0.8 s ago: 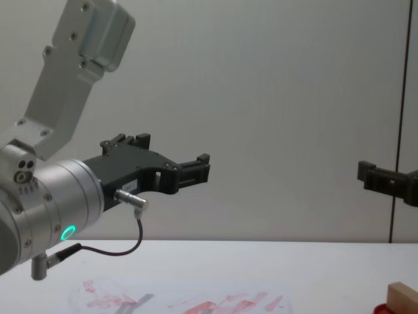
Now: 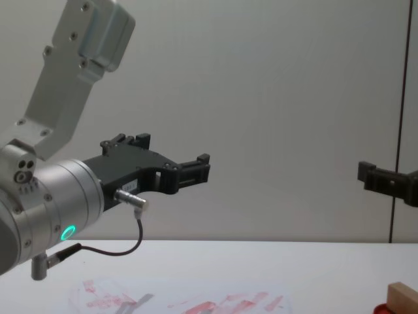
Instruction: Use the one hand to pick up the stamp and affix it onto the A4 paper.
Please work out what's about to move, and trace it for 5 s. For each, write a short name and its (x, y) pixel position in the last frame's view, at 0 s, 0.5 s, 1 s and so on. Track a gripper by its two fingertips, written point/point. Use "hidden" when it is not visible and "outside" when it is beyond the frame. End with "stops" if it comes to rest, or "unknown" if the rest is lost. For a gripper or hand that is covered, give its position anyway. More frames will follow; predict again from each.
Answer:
wooden block stamp: (404, 302) (404, 302) (404, 302) (404, 302) (404, 302) (404, 302) (393, 288) (379, 272) (350, 270) (311, 278) (272, 286)
right gripper: (362, 171)/(417, 158) (369, 206)/(417, 192) (375, 241)/(417, 225) (381, 272)/(417, 256) (382, 288)/(417, 273) (382, 298)/(417, 289) (375, 285)/(404, 279) (366, 266)/(387, 262) (339, 264)/(357, 261) (301, 273)/(318, 268) (262, 283)/(279, 276)

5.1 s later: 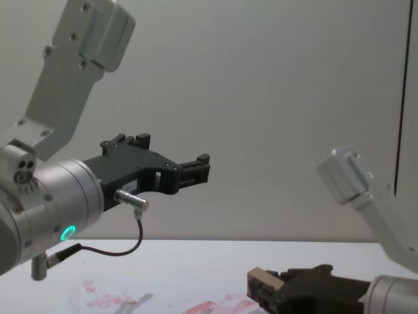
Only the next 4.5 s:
wooden block stamp: (265, 288) (261, 301) (259, 306) (260, 307) (276, 260) (322, 233) (362, 249) (393, 273) (401, 292) (400, 300)
right gripper: (254, 285)/(272, 278) (250, 299)/(267, 292) (248, 304)/(266, 297) (249, 305)/(266, 299) (264, 256)/(282, 250) (311, 229)/(329, 223) (350, 245)/(369, 240) (380, 269)/(399, 264) (386, 289)/(407, 282) (376, 302)/(406, 289)

